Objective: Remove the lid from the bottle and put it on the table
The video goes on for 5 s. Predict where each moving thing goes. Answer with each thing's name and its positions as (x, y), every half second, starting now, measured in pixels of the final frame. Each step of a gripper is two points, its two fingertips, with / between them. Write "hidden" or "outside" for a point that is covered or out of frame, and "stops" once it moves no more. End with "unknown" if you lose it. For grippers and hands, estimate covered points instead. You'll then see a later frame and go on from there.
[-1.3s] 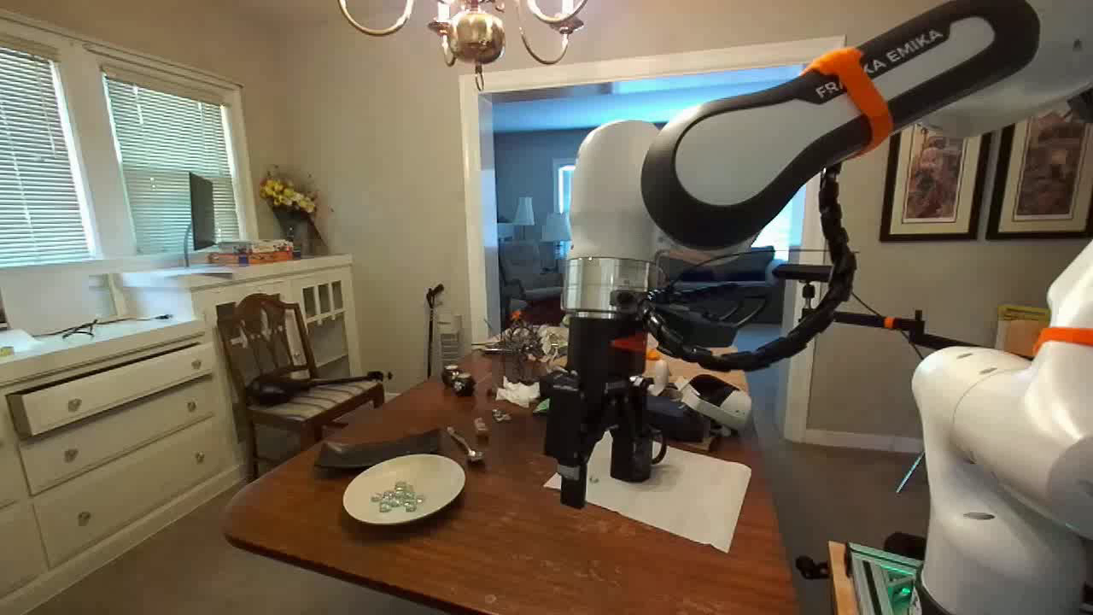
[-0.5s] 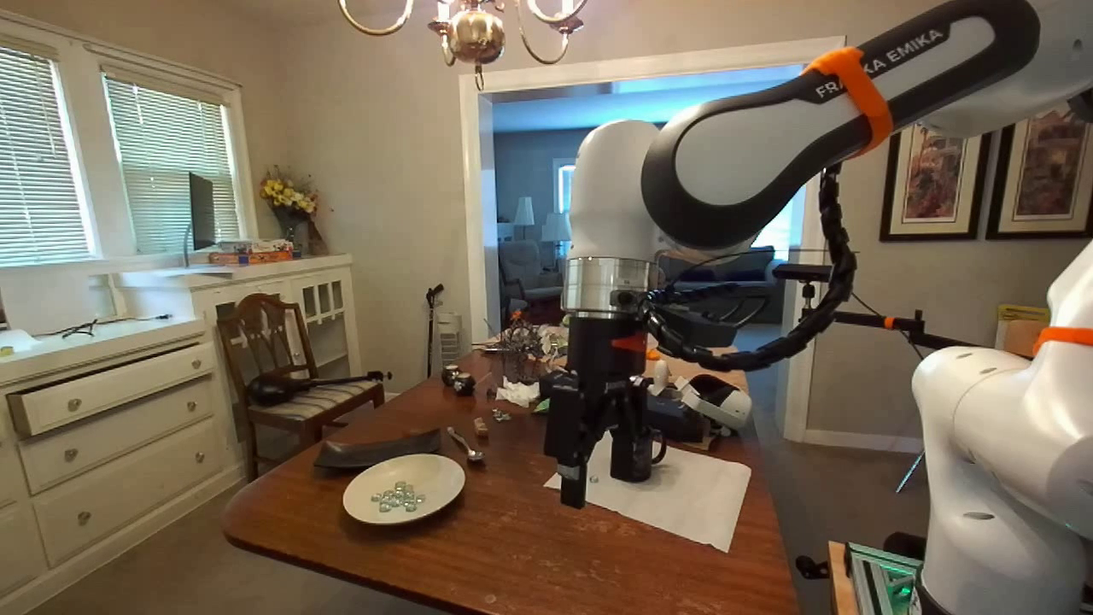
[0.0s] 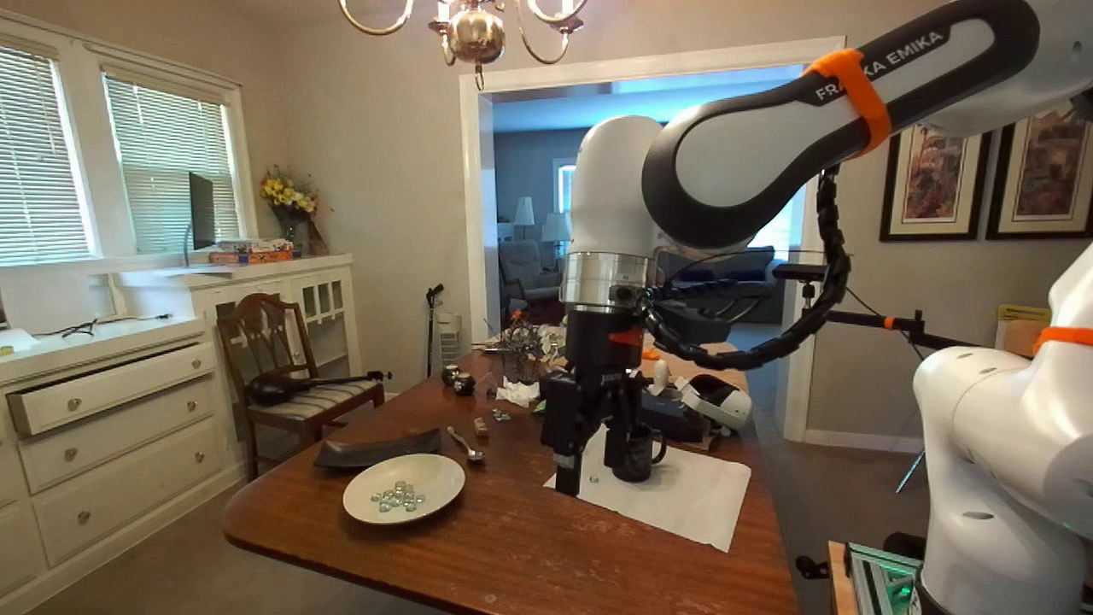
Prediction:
gripper: (614, 468)/(572, 492) (600, 402)/(560, 415) (611, 340)/(574, 343) (616, 328)/(578, 327) (616, 324)/(580, 323) (620, 315)/(588, 317) (606, 321)/(573, 322) (587, 331)/(555, 330) (583, 352)/(550, 352) (577, 376)/(545, 377) (578, 389)/(545, 390)

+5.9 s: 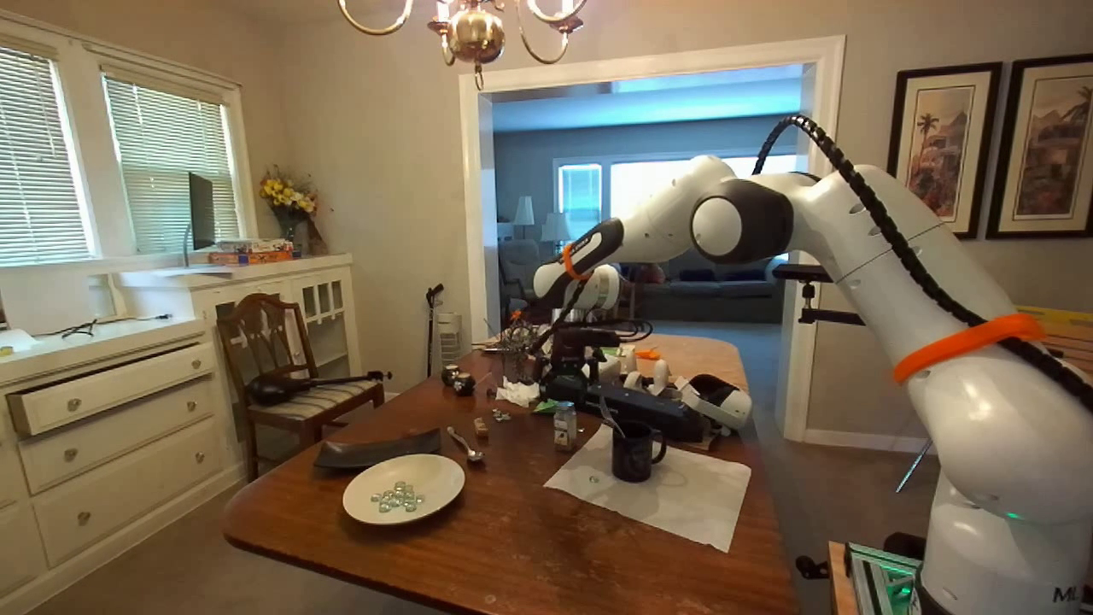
small clear bottle: (565, 427) (565, 427) (565, 427) (565, 427) (565, 427) (564, 427) (565, 422) (555, 413) (548, 411) (545, 416) (546, 422)
small bottle lid: (567, 405) (567, 405) (567, 405) (567, 405) (566, 405) (564, 405) (563, 401) (554, 394) (548, 394) stops
gripper: (583, 402)/(548, 403) (581, 405)/(549, 407) (580, 408)/(550, 410) (579, 406)/(550, 408) (576, 408)/(554, 409) (573, 408)/(555, 409) (574, 403)/(558, 408) (560, 394)/(547, 401) (555, 394)/(542, 401) (549, 399)/(536, 405) (550, 410)/(535, 413)

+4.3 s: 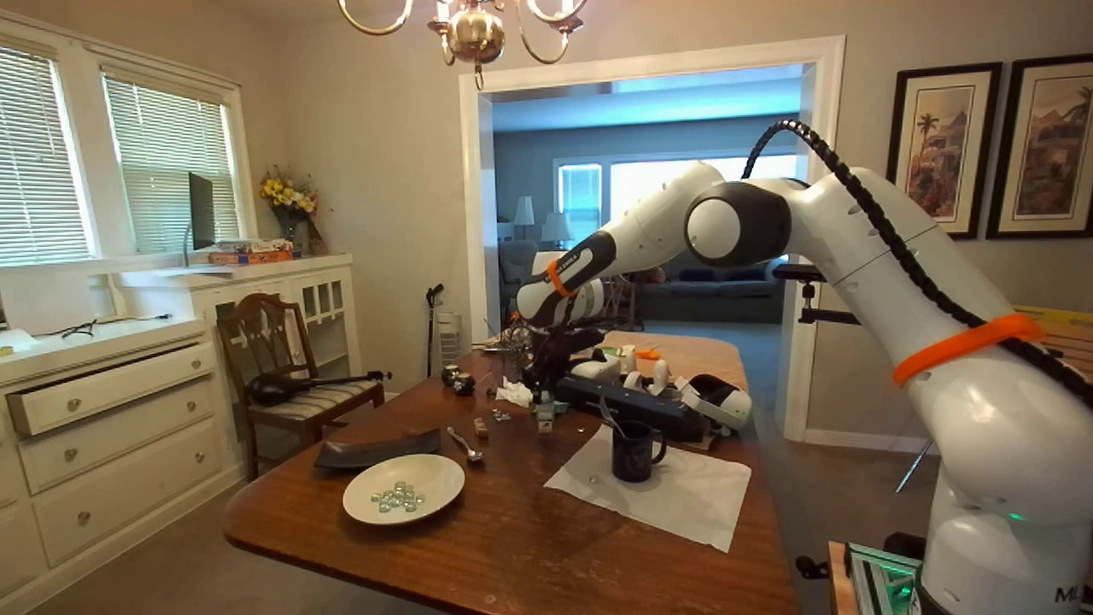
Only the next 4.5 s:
small bottle lid: (545, 396) (546, 399) (547, 402) (548, 404) (545, 399) (530, 385) (500, 392) (485, 416) (491, 430) (496, 443)
gripper: (551, 396)/(539, 403) (548, 407)/(534, 410) (554, 413)/(540, 416) (556, 409)/(541, 412) (557, 406)/(543, 410) (545, 382)/(533, 388) (509, 384)/(499, 393) (499, 414)/(489, 425) (510, 433)/(500, 445) (513, 440)/(503, 452)

